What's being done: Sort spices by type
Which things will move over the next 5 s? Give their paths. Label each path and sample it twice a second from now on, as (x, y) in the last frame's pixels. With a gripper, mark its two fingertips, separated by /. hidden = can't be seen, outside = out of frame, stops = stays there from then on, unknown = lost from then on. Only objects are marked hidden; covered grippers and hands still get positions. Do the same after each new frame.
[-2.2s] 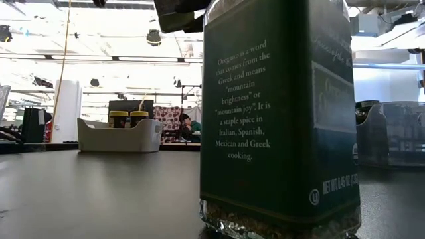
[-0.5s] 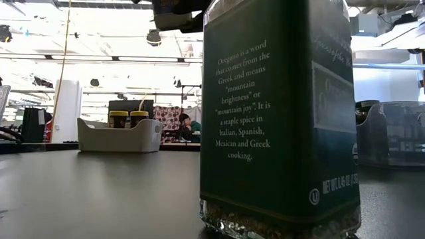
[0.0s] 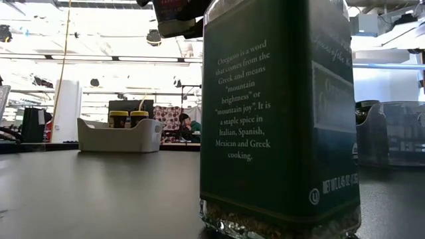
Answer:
square spice jar with red label: (171, 7) (171, 7) (166, 9) (152, 9) (107, 5) (80, 4) hidden hidden hidden hidden hidden
robot's left gripper: (175, 5)/outside (172, 6)/outside (172, 6)/outside (157, 11)/outside outside outside outside outside outside outside outside
robot's right gripper: (177, 23)/(182, 39) (177, 22)/(182, 39) (177, 24)/(184, 44) (193, 42)/(203, 65) (216, 61)/(223, 80) (205, 43)/(216, 71) outside/(197, 43) outside/(196, 23) outside/(198, 18) stops

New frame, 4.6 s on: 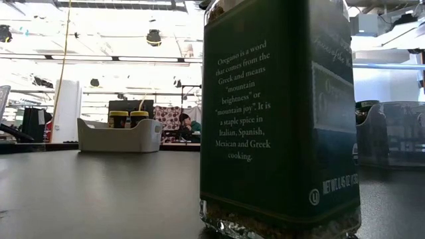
robot's left gripper: outside outside outside outside outside outside outside outside (73, 22)/outside (132, 35)/(121, 18) (143, 57)/(136, 42)
robot's right gripper: outside/(199, 17) outside/(199, 17) outside/(198, 19) outside/(198, 19) outside/(198, 19) outside/(198, 19) outside/(198, 19) outside/(198, 18) (191, 11)/(211, 58) (231, 88)/(247, 100) (247, 104)/(260, 108)

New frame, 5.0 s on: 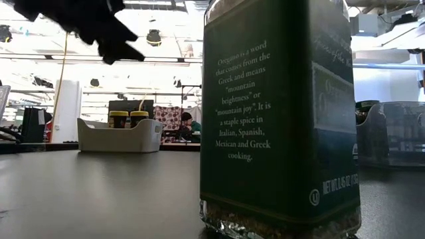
robot's left gripper: (143, 57)/(136, 42) (121, 62)/(116, 50) (115, 66)/(113, 54) (146, 72)/(150, 61) (186, 70)/(197, 62) (215, 74)/(227, 67) (213, 81)/(229, 73) (207, 105)/(225, 97) (206, 109)/(224, 103) (204, 109)/(223, 105) (206, 122)/(226, 118)
robot's right gripper: (247, 104)/(260, 108) (209, 69)/(226, 79) (205, 71)/(221, 79) (241, 75)/(253, 80) (281, 85)/(294, 90) (290, 90)/(302, 93) (294, 92)/(304, 94) stops

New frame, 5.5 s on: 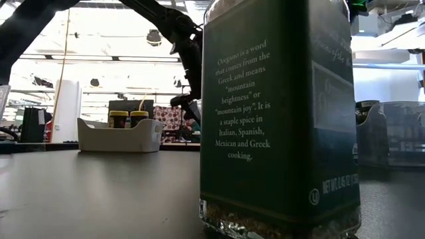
robot's left gripper: (202, 123)/(222, 119) (207, 120)/(218, 118) (209, 110)/(211, 110) (212, 108)/(212, 108) (206, 107)/(219, 103) (210, 105)/(227, 99) (216, 100)/(233, 92) (223, 124)/(239, 118) (216, 140)/(234, 139) (212, 142)/(223, 142) (223, 114)/(231, 112)

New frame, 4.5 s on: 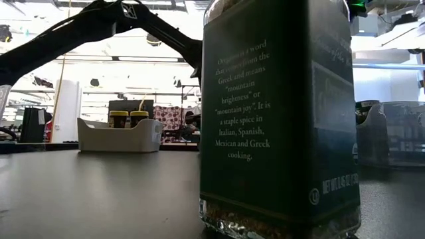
small round glass spice jar: hidden hidden (205, 48) (175, 37) (180, 24) (184, 17) (181, 15) stops
robot's left gripper: (212, 142)/(223, 142) (223, 114)/(231, 112) (204, 47)/(210, 43) (174, 40)/(178, 32) (182, 23)/(184, 13) (189, 12)/(191, 2) (190, 11)/(191, 0) (190, 12)/(191, 1) (190, 7)/outside (195, 6)/outside (198, 4)/outside
robot's right gripper: (291, 91)/(301, 94) (290, 91)/(301, 95) (283, 81)/(296, 88) (243, 55)/(253, 73) (215, 35)/(223, 54) (194, 23)/(199, 42) (183, 17)/(185, 37) (186, 11)/(188, 34) (183, 9)/(187, 32) (183, 6)/(186, 29) (183, 9)/(185, 24)

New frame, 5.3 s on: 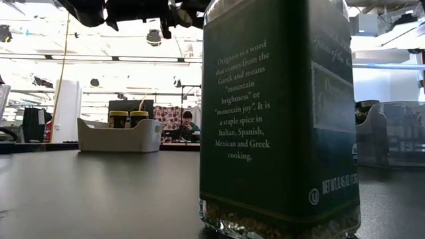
small round glass spice jar: (182, 14) (181, 22) (209, 25) (214, 37) (209, 55) (210, 56) hidden hidden hidden hidden hidden
robot's left gripper: (198, 6)/outside (199, 13)/outside (193, 11)/outside (174, 25)/(178, 14) (179, 14)/(183, 2) (168, 39)/(178, 24) (186, 51)/(191, 41) (202, 47)/(205, 38) (214, 57)/(219, 47) (210, 61)/(213, 52) (211, 59)/(214, 52)
robot's right gripper: (183, 11)/(185, 24) (183, 17)/(185, 29) (202, 26)/(203, 37) (207, 53)/(209, 63) (202, 69)/(205, 78) (204, 73)/(205, 79) (210, 81)/(210, 84) (216, 88)/(216, 90) stops

